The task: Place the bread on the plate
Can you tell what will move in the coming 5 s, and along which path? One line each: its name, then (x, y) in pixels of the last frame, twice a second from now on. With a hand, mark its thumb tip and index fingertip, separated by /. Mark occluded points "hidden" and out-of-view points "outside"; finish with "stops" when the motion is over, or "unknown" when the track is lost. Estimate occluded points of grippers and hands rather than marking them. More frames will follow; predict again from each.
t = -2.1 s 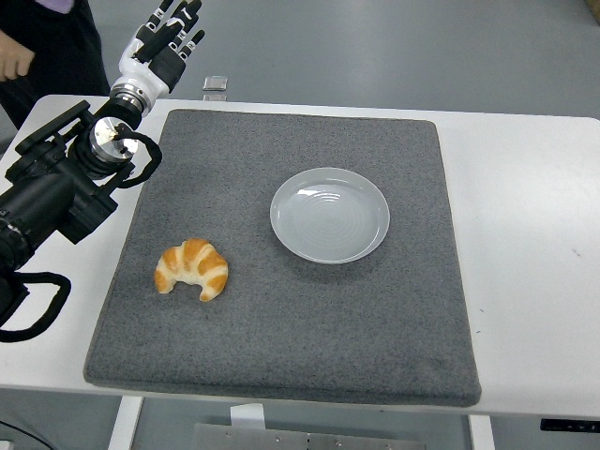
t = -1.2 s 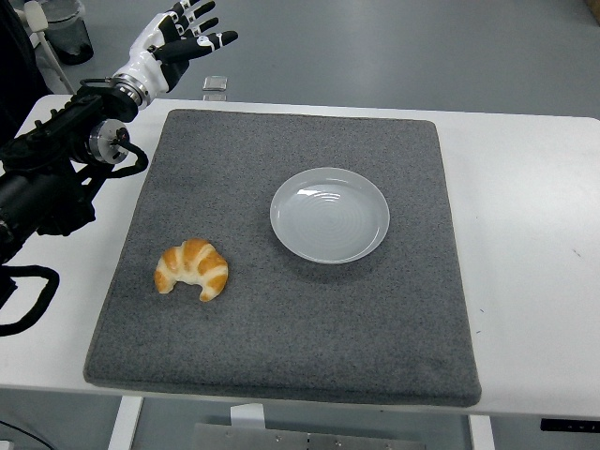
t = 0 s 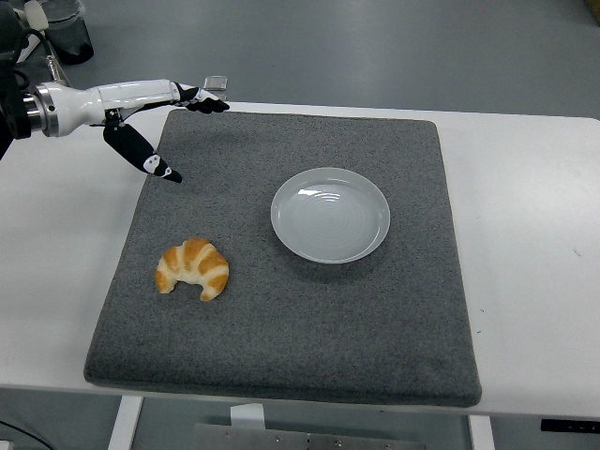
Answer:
croissant: (192, 268) (192, 268) (192, 268) (192, 268) (192, 268) (192, 268) (194, 263) (196, 251) (201, 211) (220, 121) (252, 36)
black and white robot hand: (180, 180)/(228, 108) (156, 268)/(221, 210) (165, 276)/(232, 224) (173, 292)/(237, 242) (185, 292)/(248, 242) (191, 290)/(252, 241) (196, 284)/(244, 249) (202, 269)/(233, 252) (208, 230)/(240, 212) (228, 142)/(262, 121) (260, 59)/(300, 32)

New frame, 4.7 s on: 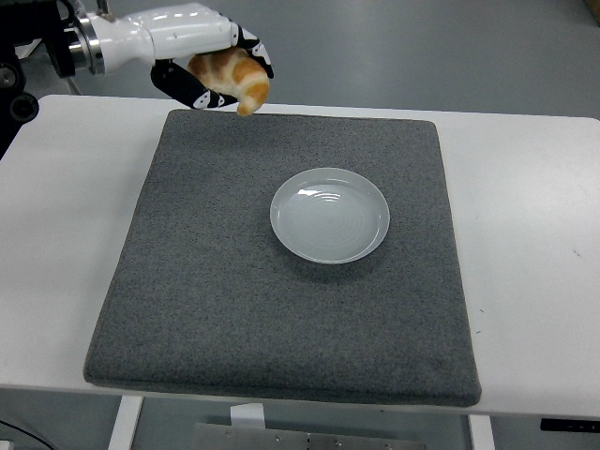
croissant: (226, 78) (269, 8) (339, 67) (376, 132) (356, 186) (334, 214) (324, 221) (322, 220) (324, 215) (324, 210) (323, 210)
black and white robot hand: (236, 100)/(272, 76) (276, 31)/(318, 3) (342, 88)/(387, 67) (377, 149)/(419, 134) (355, 199)/(392, 187) (333, 223)/(366, 214) (323, 230)/(355, 222) (321, 229)/(352, 222) (321, 228)/(360, 214) (324, 223)/(384, 187) (364, 165)/(411, 91)

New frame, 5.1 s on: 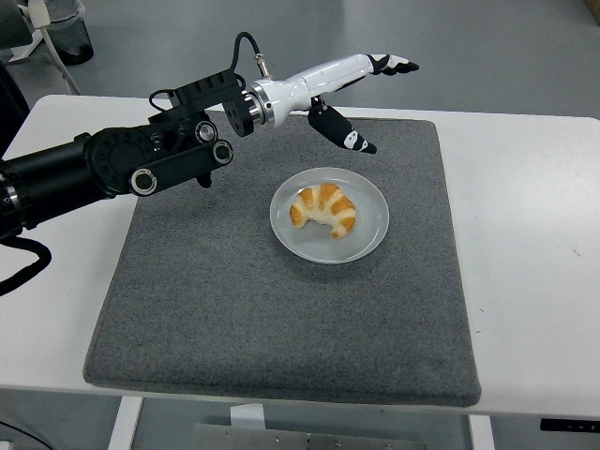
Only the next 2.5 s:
black and white robot hand: (375, 150)/(417, 67) (313, 36)/(283, 0) (252, 0)/(209, 0) (212, 1)/(165, 0) (179, 5)/(146, 5) (160, 14)/(133, 20)

